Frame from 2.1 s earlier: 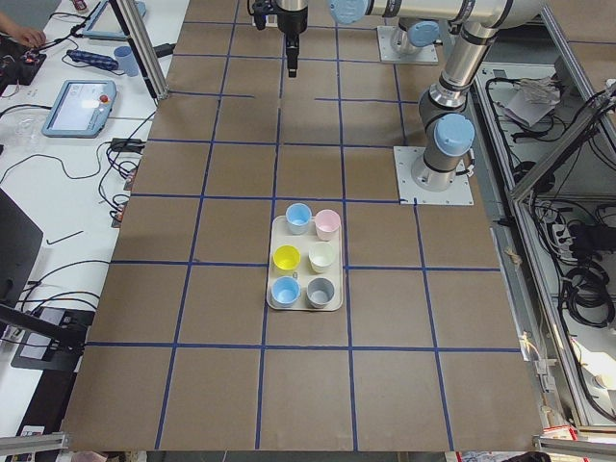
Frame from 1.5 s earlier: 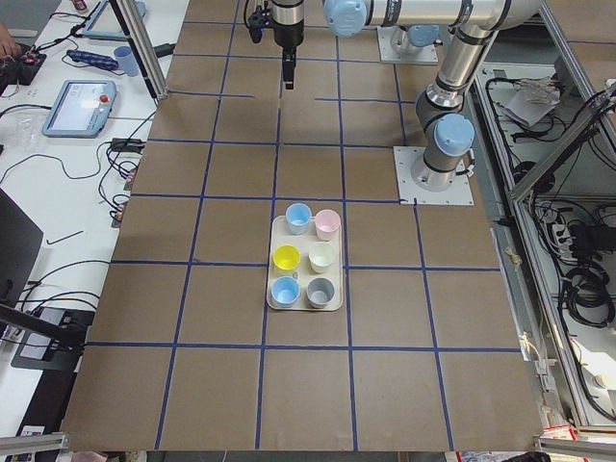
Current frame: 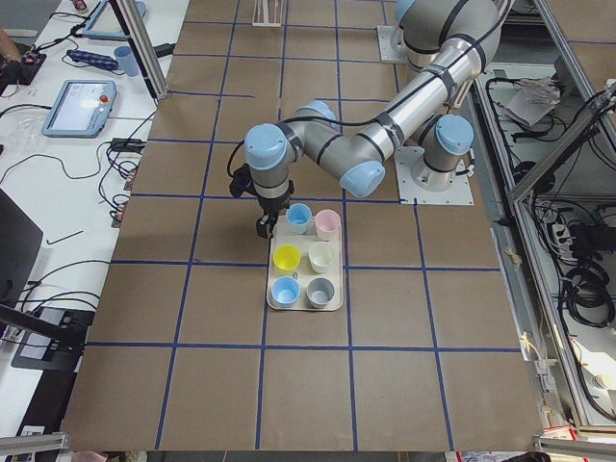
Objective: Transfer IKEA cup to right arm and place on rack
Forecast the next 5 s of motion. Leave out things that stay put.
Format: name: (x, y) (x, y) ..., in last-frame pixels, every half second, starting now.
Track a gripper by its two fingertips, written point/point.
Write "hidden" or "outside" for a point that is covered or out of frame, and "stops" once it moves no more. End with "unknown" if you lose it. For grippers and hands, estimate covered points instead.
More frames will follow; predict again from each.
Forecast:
yellow cup: (286, 259) (286, 259) (286, 259) (286, 259) (286, 259) (285, 258) (283, 254) (281, 251) (275, 209) (268, 163) (266, 103)
robot's left gripper: (271, 240)/(286, 214) (272, 269)/(287, 243) (271, 278)/(285, 251) (271, 281)/(284, 255) (273, 280)/(284, 258) (276, 274)/(282, 261) (279, 270)/(281, 266) (277, 264)/(277, 263) (270, 233)/(270, 233) (264, 161)/(264, 160) (267, 101)/(267, 100)

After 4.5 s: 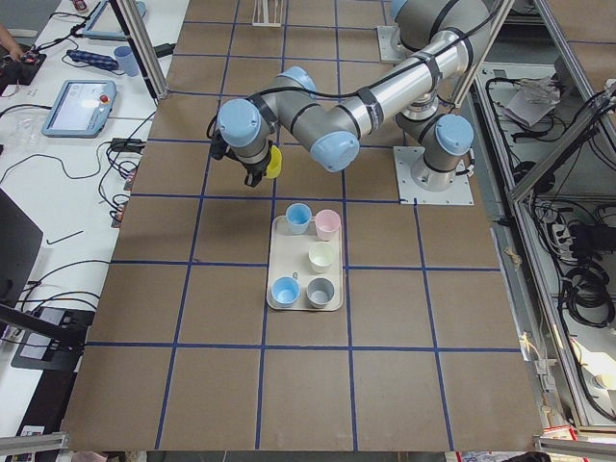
yellow cup: (268, 162) (266, 102) (271, 47) (278, 21) (284, 3) hidden hidden hidden hidden hidden hidden
robot's left gripper: (263, 160)/(264, 159) (267, 100)/(267, 99) (272, 61)/(272, 60) (279, 17)/(279, 16) outside outside outside outside outside outside outside

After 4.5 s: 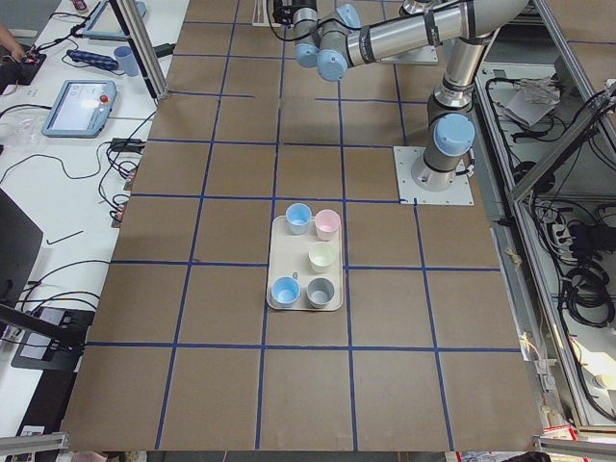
robot's left gripper: outside outside outside (290, 28)/(289, 3) (292, 81)/(291, 55) (287, 111)/(289, 88) (286, 83)/(290, 65) (290, 73)/(294, 54) (287, 73)/(292, 52) (286, 74)/(291, 52) (289, 78)/(292, 59)

